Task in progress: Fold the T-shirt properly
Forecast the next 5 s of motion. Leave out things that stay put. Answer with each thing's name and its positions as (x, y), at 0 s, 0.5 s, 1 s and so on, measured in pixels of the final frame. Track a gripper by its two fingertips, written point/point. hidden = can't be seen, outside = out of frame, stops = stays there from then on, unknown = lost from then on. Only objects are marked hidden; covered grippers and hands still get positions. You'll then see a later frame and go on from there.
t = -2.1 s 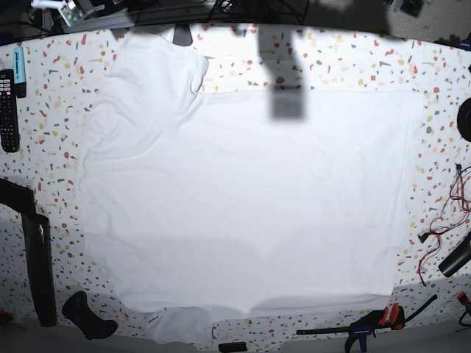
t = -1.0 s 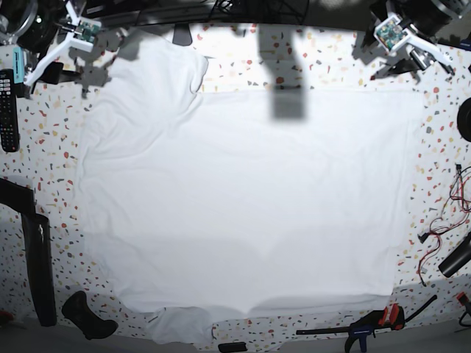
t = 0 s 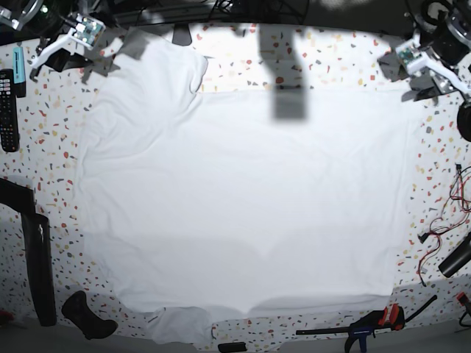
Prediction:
robot's left gripper: (413, 95)/(401, 75) (404, 101)/(397, 83) (406, 118)/(400, 102) (399, 95)/(394, 80) (404, 95)/(402, 80) (415, 98)/(412, 84) (403, 99)/(400, 86) (400, 98)/(399, 93) (403, 102)/(403, 101) (395, 109)/(394, 108) (395, 109)/(395, 108)
robot's right gripper: (128, 26)/(113, 58) (130, 37)/(112, 68) (130, 37)/(112, 68) (138, 30)/(121, 61) (142, 27)/(125, 59) (142, 27)/(125, 59) (142, 27)/(125, 59) (142, 27)/(125, 59) (140, 28)/(123, 59) (152, 21)/(141, 50) (152, 31)/(142, 57)

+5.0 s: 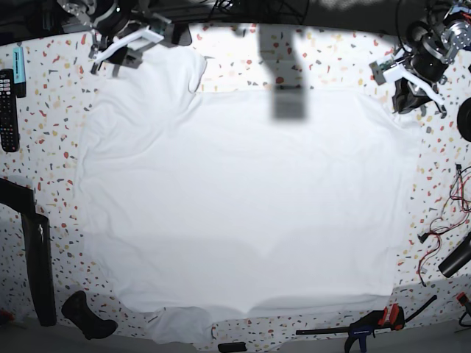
white T-shirt: (238, 194) (238, 194) (238, 196) (238, 199) (239, 206) (240, 213) (239, 220) (238, 227) (238, 236) stops
robot's left gripper: (395, 109)/(395, 108) (395, 109)/(395, 108) (395, 109)/(395, 108) (394, 126)/(393, 125) (400, 151)/(399, 150) (383, 178)/(382, 177) (390, 187)/(389, 186) (397, 197)/(396, 197) (404, 209)/(404, 209) (406, 200)/(405, 199) (406, 200)/(405, 200)
robot's right gripper: (152, 31)/(142, 57) (148, 41)/(146, 46) (143, 68)/(142, 70) (148, 98)/(147, 99) (144, 150)/(143, 151) (141, 173)/(140, 175) (135, 184)/(134, 185) (129, 232)/(128, 233) (138, 272)/(137, 272) (157, 286)/(156, 286) (177, 301)/(176, 302)

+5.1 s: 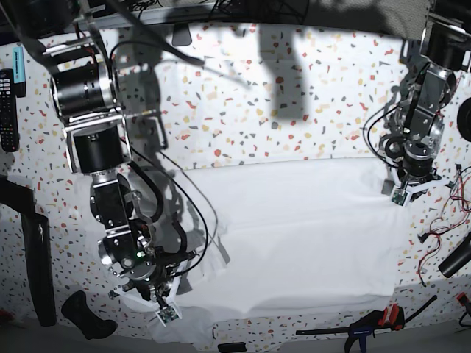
white T-shirt: (238, 238) (238, 238) (238, 238) (238, 238) (238, 238) (238, 238) (238, 238) (241, 231) (245, 213) (250, 185) (256, 158)
robot's left gripper: (406, 200)/(405, 200) (406, 200)/(405, 200) (405, 204)/(404, 204) (410, 225)/(405, 223) (416, 219)/(404, 214) (379, 225)/(366, 222) (370, 209)/(357, 206) (377, 194)/(365, 191) (373, 169)/(361, 165) (384, 136)/(371, 131) (401, 106)/(387, 102)
robot's right gripper: (177, 302)/(176, 302) (181, 303)/(167, 312) (181, 301)/(166, 310) (177, 295)/(163, 304) (184, 286)/(169, 292) (177, 244)/(163, 249) (162, 222)/(148, 226) (163, 210)/(149, 214) (172, 177)/(157, 183) (178, 141)/(162, 148) (178, 113)/(162, 121)

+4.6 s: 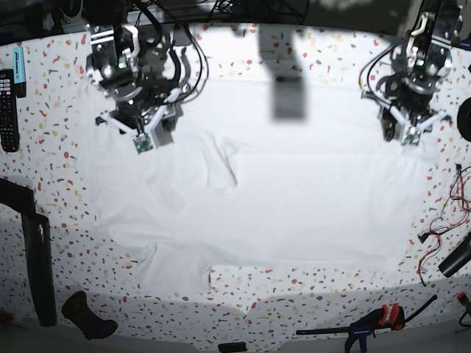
white T-shirt: (252, 176) (257, 153) (255, 146) (254, 142) (252, 139) (251, 133) (249, 132) stops
robot's left gripper: (388, 130)/(375, 124) (400, 103)/(387, 98) (395, 92)/(382, 87) (395, 92)/(382, 87) (394, 89)/(381, 84) (393, 84)/(380, 79) (395, 90)/(382, 84) (401, 99)/(387, 94) (404, 155)/(388, 150) (416, 233)/(400, 228) (409, 255)/(396, 253)
robot's right gripper: (179, 133)/(163, 141) (177, 109)/(162, 118) (169, 90)/(153, 99) (145, 86)/(128, 93) (146, 53)/(130, 61) (141, 52)/(125, 60) (138, 55)/(122, 63) (140, 59)/(124, 67) (144, 132)/(126, 140) (147, 217)/(126, 224) (144, 225)/(123, 232)

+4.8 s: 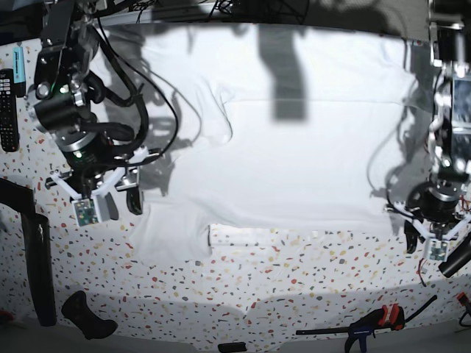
robot's left gripper: (420, 252)/(405, 250) (400, 262)/(387, 262) (417, 223)/(404, 227) (422, 221)/(409, 225) (388, 225)/(376, 229) (391, 226)/(378, 229) (386, 230)/(384, 230) (385, 230)/(384, 230) (386, 230)/(385, 230) (386, 231)/(384, 231) (382, 246)/(381, 247)
robot's right gripper: (144, 226)/(123, 232) (144, 222)/(123, 229) (144, 219)/(123, 226) (143, 218)/(123, 224) (144, 217)/(123, 224) (143, 217)/(123, 224) (144, 217)/(123, 224) (124, 231)/(105, 236) (134, 241)/(120, 241) (141, 223)/(140, 224) (137, 243)/(136, 243)

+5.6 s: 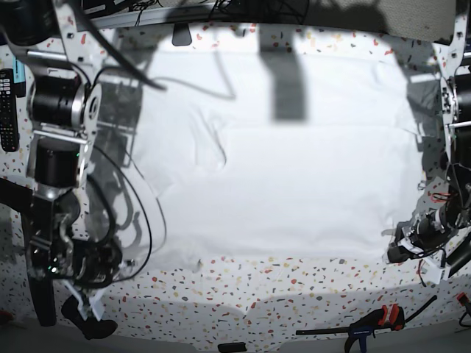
white T-shirt: (244, 158) (245, 155) (246, 151) (246, 144) (243, 128) stops
robot's left gripper: (389, 257)/(388, 257) (395, 267)/(394, 267) (396, 236)/(395, 236) (415, 207)/(414, 206) (412, 173)/(410, 172) (410, 161)/(409, 160) (420, 154)/(408, 147) (407, 185)/(393, 179) (403, 184)/(389, 178) stops
robot's right gripper: (119, 281)/(118, 281) (126, 290)/(125, 290) (131, 259)/(130, 259) (109, 207)/(108, 207) (107, 180)/(106, 181) (105, 172)/(104, 173) (112, 160)/(92, 170) (124, 234)/(105, 237) (130, 219)/(113, 220) (119, 215)/(106, 215) (130, 219)/(129, 219)

